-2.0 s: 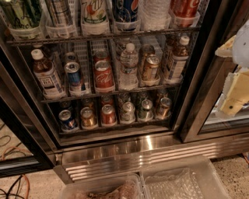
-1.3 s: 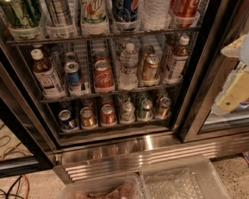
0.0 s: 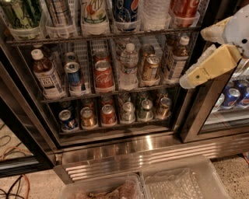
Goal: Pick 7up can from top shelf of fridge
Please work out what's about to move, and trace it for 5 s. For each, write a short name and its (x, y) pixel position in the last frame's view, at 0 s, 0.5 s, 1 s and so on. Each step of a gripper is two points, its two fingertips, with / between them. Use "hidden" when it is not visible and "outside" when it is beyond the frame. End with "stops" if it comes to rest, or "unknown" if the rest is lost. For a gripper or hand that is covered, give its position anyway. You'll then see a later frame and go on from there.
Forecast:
robot gripper with yellow fingers: (182, 84)/(202, 33) (159, 79)/(186, 31) (135, 74)/(171, 29) (113, 68)/(156, 25) (94, 58)/(140, 17) (85, 53)/(130, 18) (72, 51)/(119, 24) (65, 45)/(122, 20) (66, 40)/(128, 14) (67, 36)/(126, 14) (73, 30)/(124, 15)

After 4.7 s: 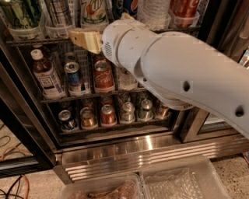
robot gripper with yellow fingers: (70, 33)/(124, 14) (75, 29)/(124, 15) (80, 21)/(123, 11) (80, 14)/(118, 6) (74, 10)/(111, 4) (74, 11)/(110, 5) (74, 12)/(108, 6) (75, 12)/(107, 6) (75, 12)/(105, 5) stops

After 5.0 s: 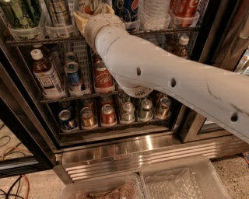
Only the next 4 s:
white 7up can: (92, 9) (91, 3) (92, 1) (94, 1) (97, 7) (99, 16) (96, 25) (91, 28) (90, 37)
robot gripper with yellow fingers: (75, 12)/(105, 5) (74, 9)/(103, 1) (75, 6)/(104, 0) (78, 4)/(106, 0) (82, 10)/(110, 1) (84, 21)/(112, 6) (78, 32)/(109, 19) (71, 36)/(103, 24) (71, 45)/(103, 33)

